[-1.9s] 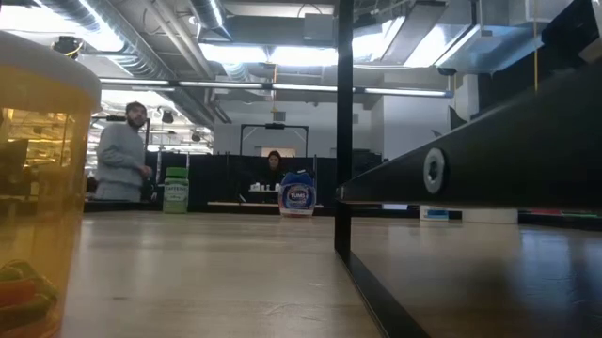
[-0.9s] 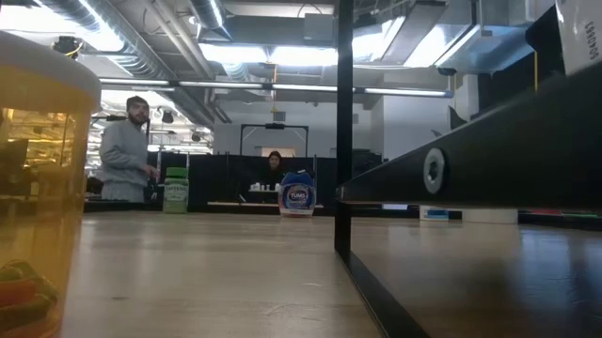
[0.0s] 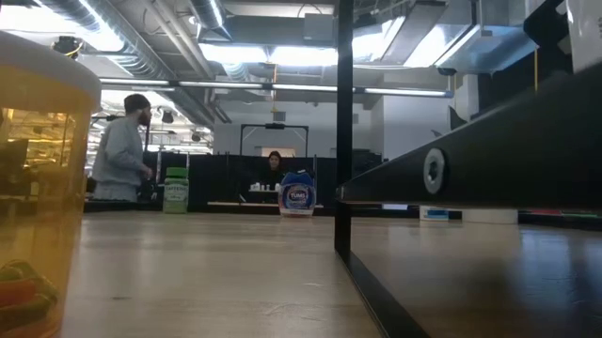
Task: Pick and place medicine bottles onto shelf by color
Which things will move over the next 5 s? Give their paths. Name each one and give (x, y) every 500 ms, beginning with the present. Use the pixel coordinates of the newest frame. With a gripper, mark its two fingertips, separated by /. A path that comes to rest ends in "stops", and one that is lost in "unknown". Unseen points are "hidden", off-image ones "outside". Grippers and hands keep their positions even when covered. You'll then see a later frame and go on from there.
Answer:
white medicine bottle: (593, 28) (599, 21) (596, 25) (586, 31) (580, 35) (576, 36) (564, 43) (563, 45) (563, 45) (571, 43) (574, 42)
robot's right gripper: outside outside outside outside/(573, 6) outside/(576, 6) outside/(581, 1) outside/(541, 27) outside/(552, 26) outside/(553, 26) outside/(573, 15) outside/(573, 15)

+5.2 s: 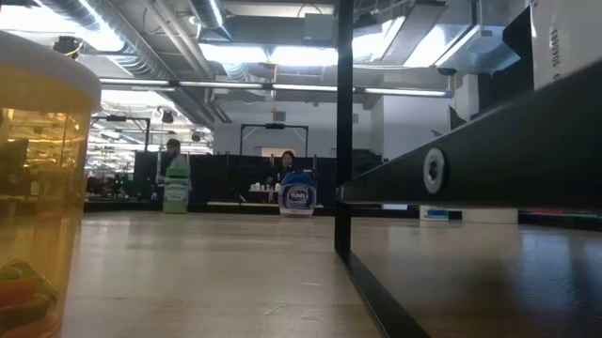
robot's right gripper: outside/(573, 15) outside/(573, 15) outside/(573, 11) outside/(574, 10) outside/(572, 12) outside/(545, 20) outside outside outside outside/(449, 2) outside

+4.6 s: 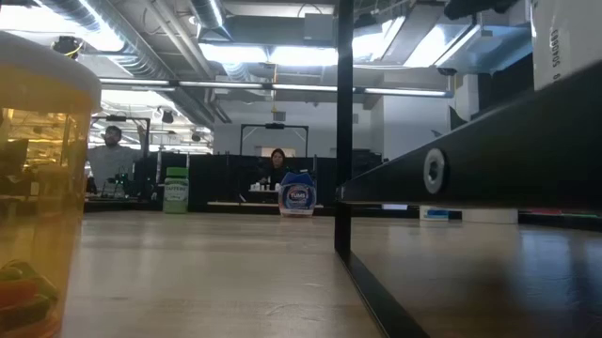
robot's left gripper: outside outside outside outside (233, 27)/(243, 18) (237, 75)/(244, 70) (262, 112)/(261, 107) (265, 140)/(265, 137) (266, 171)/(272, 169) (261, 175)/(267, 175) (267, 190)/(274, 190)
robot's right gripper: outside/(445, 7) outside/(378, 5) (348, 22)/(353, 44) (324, 76)/(331, 88) (323, 122)/(326, 127) (316, 133)/(322, 134) stops

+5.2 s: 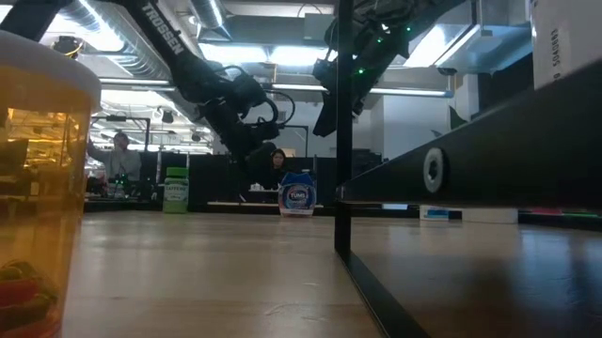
blue Tums bottle: (297, 194) (298, 194) (299, 194) (301, 195) (306, 195) (310, 195) (312, 195) (318, 195) stops
amber pill bottle with white cap: (39, 186) (39, 186) (39, 186) (41, 186) (43, 185) (45, 184) (45, 184) (47, 183) (56, 179) stops
robot's left gripper: (272, 189)/(278, 190) (269, 189)/(276, 190) (269, 196)/(277, 196) (269, 196)/(278, 196) (281, 202)/(288, 201) (285, 197)/(291, 198) (287, 188)/(294, 188) (296, 182)/(303, 182) (305, 182)/(312, 183) (281, 184)/(287, 184) (276, 184)/(281, 181)
robot's right gripper: (315, 132)/(322, 135) (315, 133)/(323, 135) (315, 132)/(322, 135) (312, 130)/(320, 133) (312, 130)/(320, 133) (312, 130)/(320, 133) (312, 130)/(320, 133) (312, 130)/(320, 133) (313, 130)/(321, 134) (325, 137)/(329, 139) (327, 138)/(329, 140)

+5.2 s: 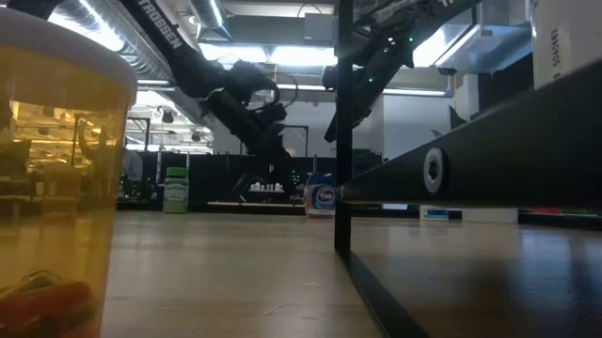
robot's left gripper: (290, 169)/(296, 168) (292, 151)/(299, 149) (293, 152)/(300, 147) (295, 171)/(303, 167) (295, 180)/(303, 177) (294, 178)/(301, 176) (295, 178)/(303, 175) (303, 185)/(309, 182) (306, 184)/(311, 182) (313, 182)/(317, 179) (294, 177)/(299, 173)
robot's right gripper: (326, 138)/(329, 141) (325, 137)/(330, 142) (330, 119)/(335, 127) (331, 114)/(335, 121) (330, 114)/(335, 121) (330, 113)/(335, 121) (330, 113)/(335, 121) (330, 113)/(336, 121) (330, 113)/(336, 122) (331, 114)/(336, 122) (337, 117)/(335, 121)

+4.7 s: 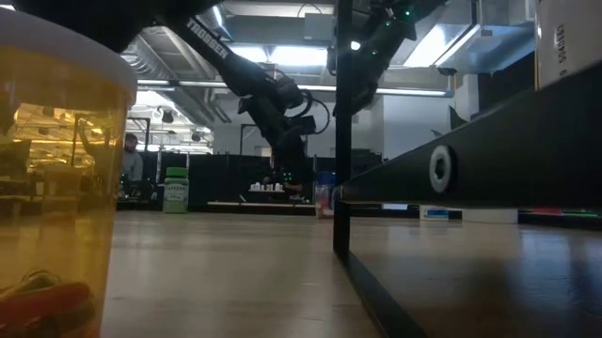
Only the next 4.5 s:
robot's left gripper: (308, 181)/(312, 178) (290, 171)/(294, 165) (285, 132)/(288, 125) (259, 108)/(259, 98) (229, 89)/(232, 79) (228, 83)/(232, 74) stops
robot's right gripper: (334, 115)/(338, 122) (339, 118)/(334, 120) (347, 129)/(338, 130) (342, 131)/(333, 130) (341, 128)/(330, 128) (342, 129)/(331, 128) (340, 128)/(329, 127) (338, 127)/(327, 125) (337, 129)/(325, 127) (333, 127)/(320, 124)

